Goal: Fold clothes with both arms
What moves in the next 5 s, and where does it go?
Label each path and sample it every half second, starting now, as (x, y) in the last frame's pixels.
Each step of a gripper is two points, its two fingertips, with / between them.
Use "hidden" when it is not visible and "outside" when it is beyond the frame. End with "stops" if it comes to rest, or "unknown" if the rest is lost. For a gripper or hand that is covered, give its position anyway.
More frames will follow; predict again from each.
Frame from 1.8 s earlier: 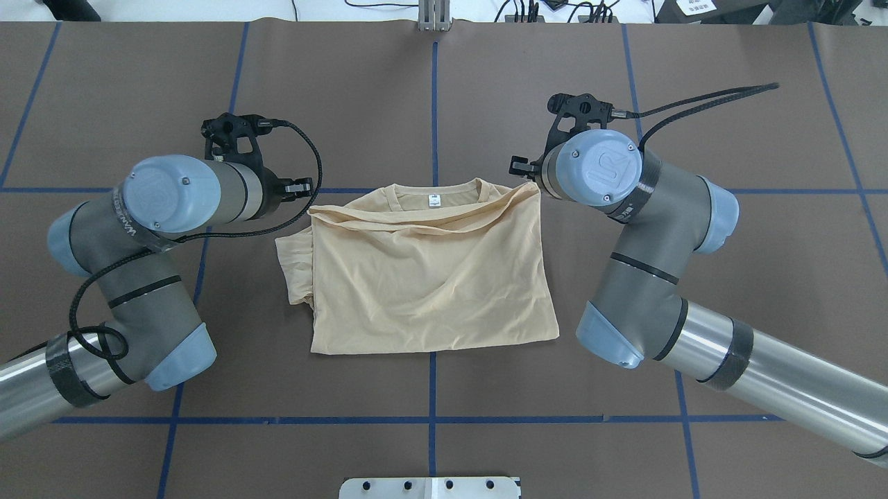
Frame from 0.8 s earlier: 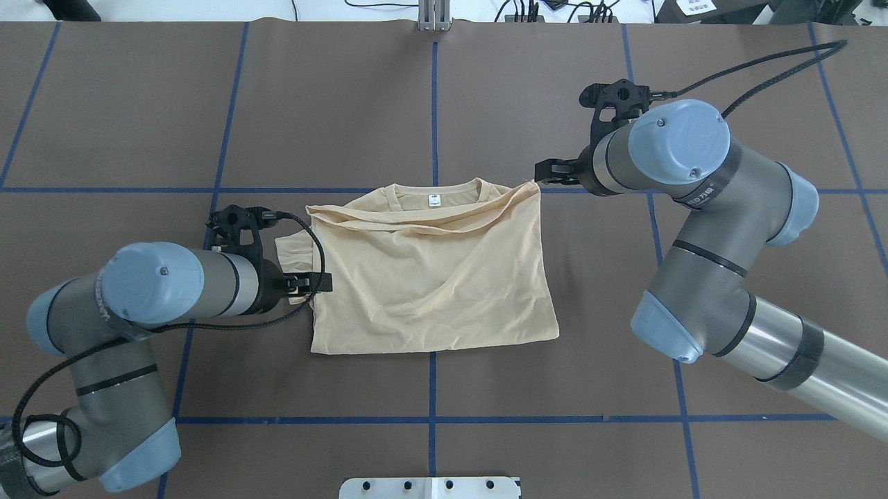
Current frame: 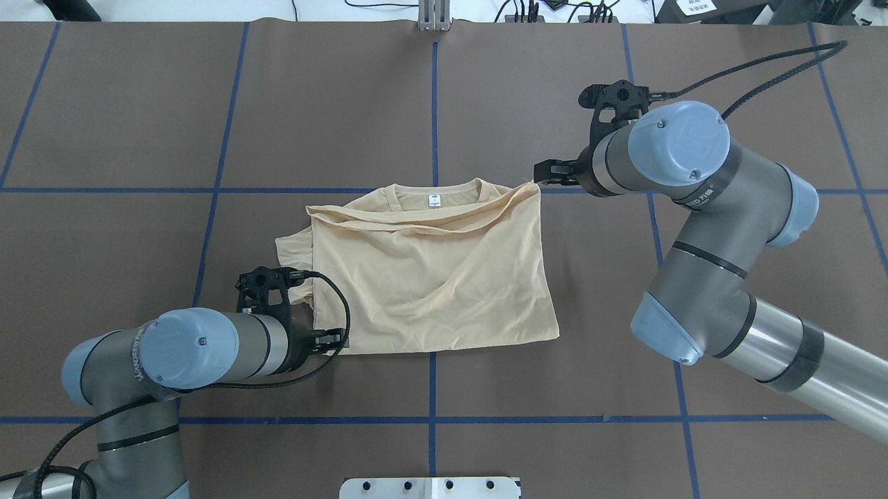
cream T-shirt: (425, 270) (425, 270) (417, 269) (392, 264) (348, 247) (321, 202) (315, 194) stops
robot's left gripper: (313, 344)/(345, 340) (316, 344)/(338, 341) (316, 337)/(317, 337) (254, 276)/(255, 276) (227, 163)/(227, 163) (263, 91)/(263, 91) (232, 79)/(254, 85) (177, 90)/(223, 105) stops
robot's right gripper: (546, 180)/(599, 181) (546, 180)/(599, 181) (546, 180)/(599, 182) (547, 181)/(599, 183) (545, 182)/(598, 184) (543, 182)/(596, 184) (506, 185)/(558, 192) (409, 194)/(458, 211) (362, 221)/(406, 238) (373, 233)/(407, 244) (375, 236)/(404, 245)

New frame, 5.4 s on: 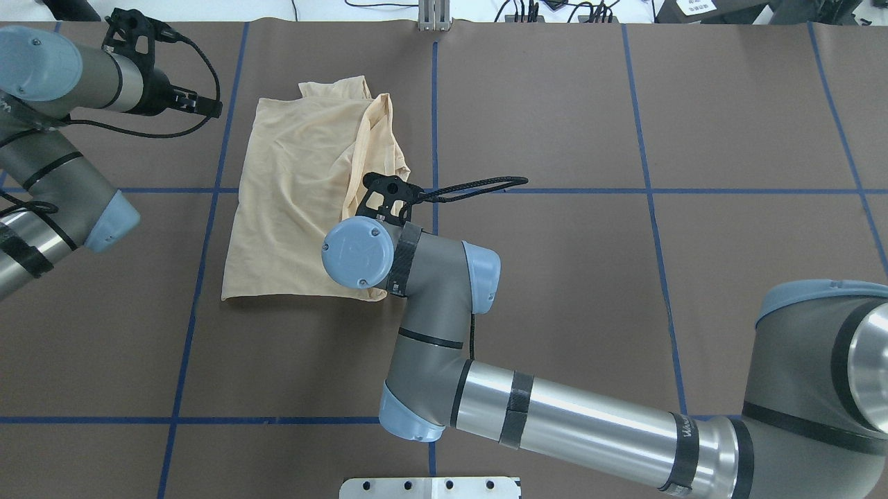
cream T-shirt: (315, 194) (323, 199) (380, 234) (414, 255) (419, 258) stops
robot's right gripper: (383, 242)/(394, 245) (405, 250)/(405, 250) (475, 270)/(475, 270) (509, 303)/(509, 303) (481, 298)/(504, 300) (428, 270)/(479, 274) (446, 272)/(465, 273) (457, 273)/(457, 273) (487, 263)/(487, 263) (513, 270)/(513, 270) (498, 260)/(516, 259)

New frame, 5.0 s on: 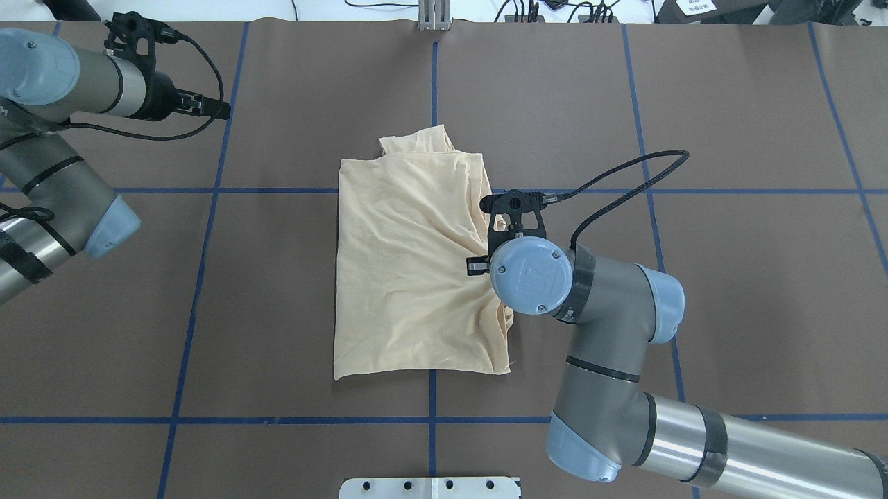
robot's left gripper: (183, 102)/(228, 113) (219, 158)/(264, 165) (291, 288)/(338, 287) (325, 363)/(370, 357) (331, 371)/(365, 367) (334, 372)/(364, 368) (343, 370)/(361, 368) (349, 368)/(350, 368) stops
robot's right gripper: (500, 263)/(515, 262) (489, 249)/(543, 248) (512, 254)/(568, 253) (512, 254)/(569, 253) (512, 255)/(568, 253) (512, 255)/(569, 253) (512, 255)/(569, 254) (502, 271)/(558, 274) (486, 305)/(535, 314) (476, 310)/(516, 319) (481, 318)/(498, 322)

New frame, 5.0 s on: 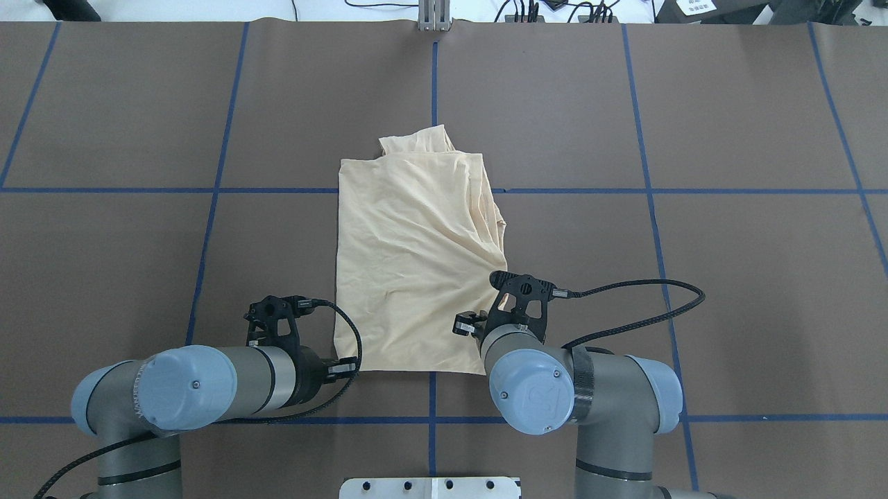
cream T-shirt: (422, 258) (422, 258) (422, 258) (422, 258) (422, 258) (422, 258) (422, 258) (423, 262) (432, 284) (440, 306) (442, 294)
robot's left gripper: (349, 368)/(350, 368) (349, 368)/(351, 368) (350, 368)/(351, 368) (351, 369)/(352, 368) (352, 369)/(353, 369) (353, 368)/(354, 368) (353, 368)/(354, 368) (354, 368)/(355, 367) (358, 389)/(359, 389) (354, 410)/(355, 410) (364, 344)/(365, 343)
robot's right gripper: (480, 317)/(500, 321) (481, 322)/(494, 325) (482, 327)/(488, 328) (486, 326)/(487, 327) (477, 320)/(508, 323) (478, 322)/(510, 326) (488, 322)/(496, 323) (491, 322)/(492, 322) (505, 368)/(506, 368) (517, 381)/(518, 381) (508, 313)/(509, 313)

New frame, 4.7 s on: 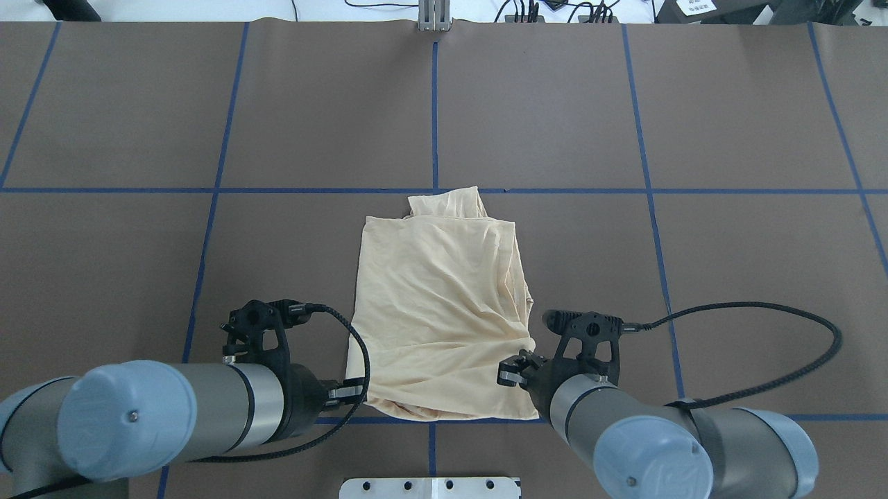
cream T-shirt: (443, 313) (441, 285) (439, 265) (440, 260) (443, 255) stops
robot's left gripper: (356, 395)/(357, 395) (362, 315)/(364, 315) (352, 247)/(354, 247) (349, 223)/(350, 223) (344, 215)/(370, 213) (305, 209)/(357, 212) (301, 209)/(352, 213) stops
robot's right gripper: (520, 360)/(521, 360) (503, 292)/(504, 292) (506, 247)/(507, 247) (505, 225)/(506, 225) (490, 205)/(514, 211) (462, 211)/(514, 221) (471, 244)/(508, 245) (493, 240)/(493, 240) (505, 205)/(506, 205) (499, 178)/(509, 178) (474, 167)/(520, 167)

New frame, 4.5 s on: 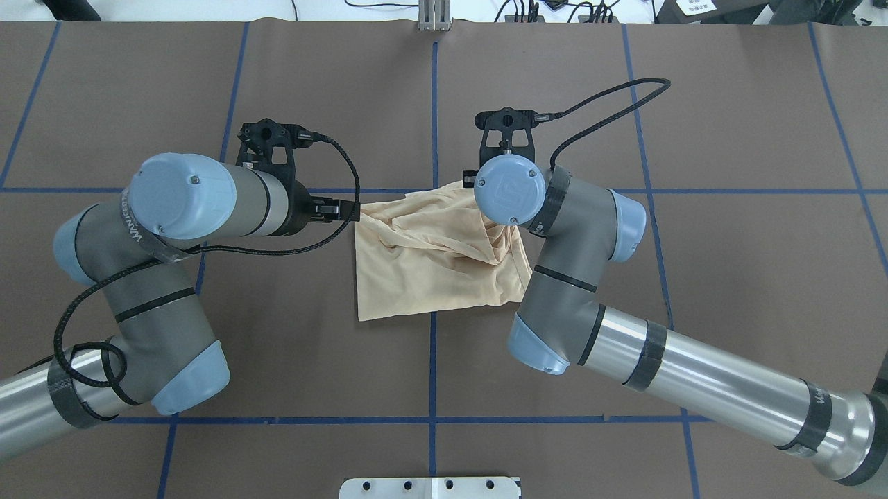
robot's left gripper: (300, 209)/(352, 212) (296, 206)/(349, 211) (188, 188)/(245, 204) outside/(39, 168) outside outside outside outside outside outside outside
robot's right gripper: (497, 177)/(510, 177) (474, 166)/(521, 166) (553, 155)/(608, 151) (741, 154)/(801, 143) outside outside outside outside stops

